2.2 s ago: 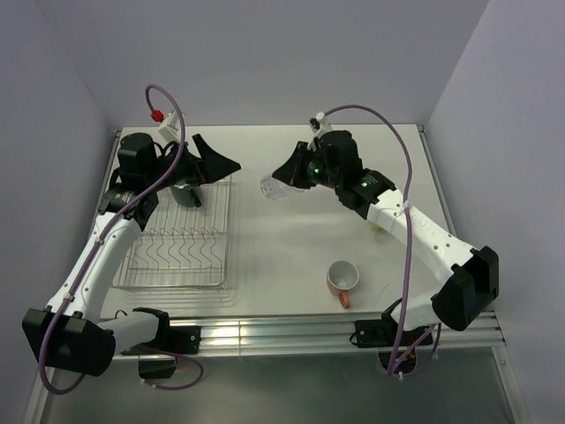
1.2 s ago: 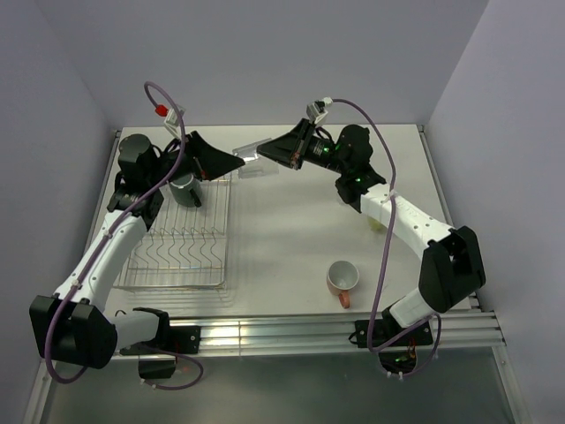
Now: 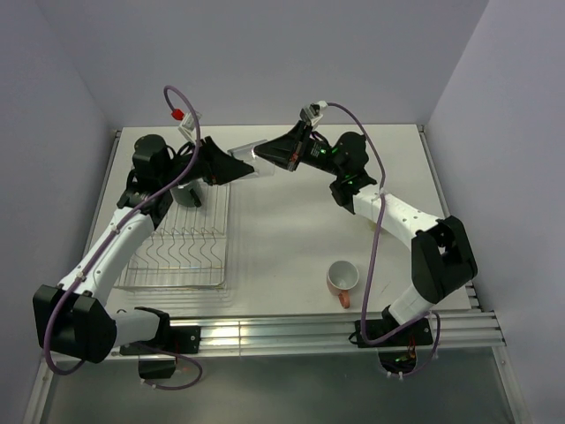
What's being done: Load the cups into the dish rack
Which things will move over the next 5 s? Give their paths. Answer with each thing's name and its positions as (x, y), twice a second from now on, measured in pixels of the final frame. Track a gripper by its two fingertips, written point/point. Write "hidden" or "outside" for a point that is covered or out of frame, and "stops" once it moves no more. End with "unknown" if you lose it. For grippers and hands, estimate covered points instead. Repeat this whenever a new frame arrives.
large clear glass: (252, 160) (247, 158) (235, 151) (214, 146) (207, 165) (206, 179) (211, 185) stops
robot's left gripper: (244, 167)/(252, 167) (242, 168)/(252, 168) (226, 160)/(240, 157) (192, 156)/(215, 150) (190, 168)/(214, 164) (196, 182)/(219, 179) (196, 187)/(220, 185) (196, 188)/(220, 187) (193, 185)/(223, 184) (192, 168)/(223, 165) (184, 159)/(217, 155)
robot's right gripper: (254, 150)/(254, 150) (254, 149)/(253, 152) (259, 151)/(261, 159) (281, 163)/(291, 169) (287, 172)/(298, 177) (287, 177)/(299, 182) (287, 178)/(299, 183) (287, 178)/(299, 183) (288, 179)/(300, 183) (293, 184)/(306, 188) (311, 225)/(327, 224)

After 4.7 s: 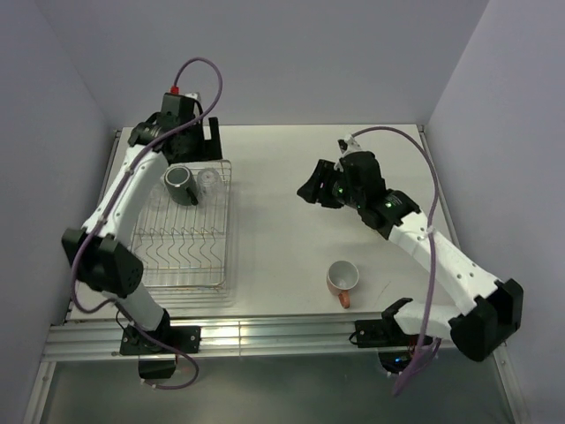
salmon pink mug: (343, 280) (343, 280) (343, 280) (343, 281) (343, 280) (331, 268) (272, 209) (249, 177) (242, 166) stops
robot's left gripper: (187, 159)/(219, 156) (187, 159)/(219, 155) (187, 158)/(220, 154) (190, 160)/(222, 158) (193, 163)/(224, 160) (194, 165)/(225, 162) (208, 166)/(229, 161) (228, 167)/(239, 165) stops
robot's right gripper: (298, 192)/(313, 194) (320, 246)/(336, 245) (333, 269)/(349, 268) (327, 277)/(342, 276) (324, 278)/(337, 277) (325, 271)/(325, 271) (271, 196)/(271, 196) (250, 165)/(251, 165) (252, 156)/(252, 156) stops

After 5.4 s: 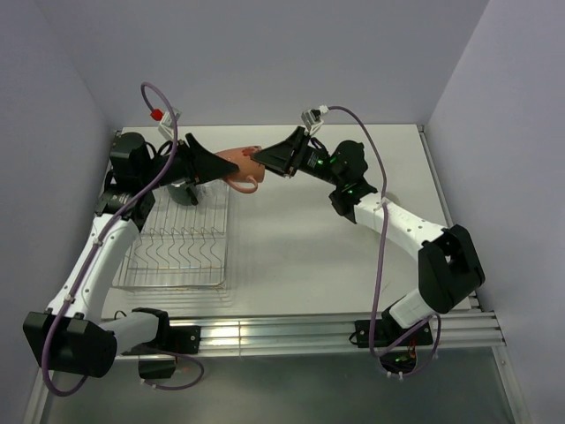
salmon pink mug: (240, 166) (221, 168) (179, 182) (150, 203) (148, 208) (150, 209) stops
robot's left gripper: (228, 169)/(237, 166) (211, 166)/(225, 162) (150, 188)/(176, 178) (131, 213)/(155, 200) (131, 214)/(153, 200) (132, 216)/(154, 203) (130, 215)/(156, 198) (127, 210)/(155, 192) (136, 180)/(165, 163) (173, 173)/(202, 163) (180, 175)/(208, 166)
robot's right gripper: (252, 154)/(252, 158) (267, 154)/(270, 158) (281, 167)/(289, 172) (282, 174)/(290, 177) (281, 174)/(290, 178) (281, 175)/(289, 178) (281, 175)/(290, 178) (282, 178)/(291, 181) (315, 169)/(329, 173) (369, 186)/(382, 193) (372, 196)/(385, 203)

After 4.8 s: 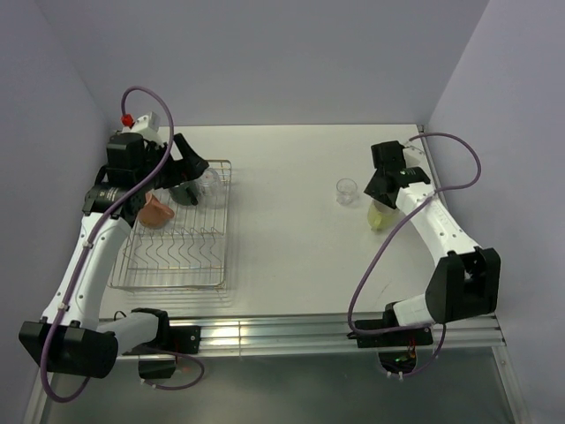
yellow mug: (384, 211) (383, 211) (378, 215) (305, 184) (248, 172) (235, 174) (233, 180) (233, 182) stops
robot's left gripper: (178, 172)/(207, 163) (181, 176)/(208, 168) (184, 178)/(211, 171) (211, 174)/(230, 171) (224, 177)/(237, 175) (226, 176)/(237, 175) (225, 177)/(236, 175) (226, 179)/(235, 178) (225, 182)/(235, 180) (225, 185)/(235, 184) (227, 185)/(236, 185)
robot's right gripper: (376, 194)/(389, 201) (370, 203)/(379, 208) (373, 203)/(373, 203) (305, 175)/(305, 175) (258, 162)/(258, 162) (247, 163)/(247, 163) (245, 170)/(245, 170) stops

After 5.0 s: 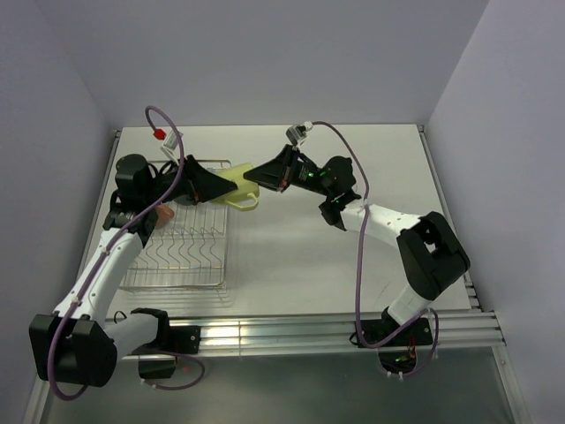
yellow mug: (235, 185) (236, 181) (236, 178) (237, 178) (235, 177) (227, 174) (200, 173) (183, 195) (183, 199) (182, 203) (179, 205)
robot's left gripper: (227, 185)/(236, 185) (231, 190)/(239, 189) (232, 190)/(240, 188) (231, 184)/(238, 180) (230, 183)/(236, 179) (221, 178)/(229, 174) (175, 185)/(199, 176) (165, 202)/(191, 193) (166, 201)/(193, 194) (164, 204)/(192, 197) (163, 207)/(191, 201)
robot's right gripper: (244, 174)/(244, 174) (246, 171)/(246, 171) (247, 168)/(247, 168) (248, 169)/(248, 169) (248, 169)/(248, 169) (256, 164)/(256, 166) (275, 162)/(283, 165) (279, 172)/(288, 175) stops

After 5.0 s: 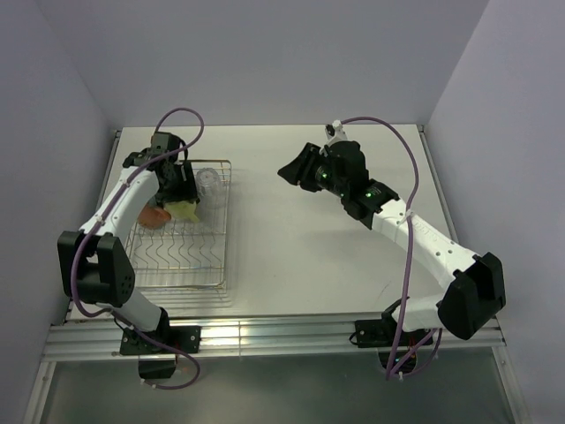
small clear glass: hidden hidden hidden hidden hidden hidden (346, 192) (346, 192) (347, 192) (337, 191) (280, 183)
robot's left gripper: (163, 207)/(191, 201) (162, 209)/(189, 204) (164, 212)/(191, 207) (162, 212)/(193, 206) (161, 208)/(192, 201) (161, 187)/(195, 179) (166, 178)/(199, 170) (167, 176)/(201, 168) (168, 176)/(201, 168) (174, 177)/(207, 170) (210, 182)/(234, 178)
robot's right gripper: (280, 171)/(289, 174) (279, 173)/(288, 176) (279, 173)/(288, 176) (278, 175)/(290, 179) (279, 176)/(291, 180) (301, 175)/(315, 179) (330, 182)/(342, 186) (333, 185)/(344, 188) (338, 187)/(340, 188) (336, 188)/(336, 188) (283, 174)/(283, 174)

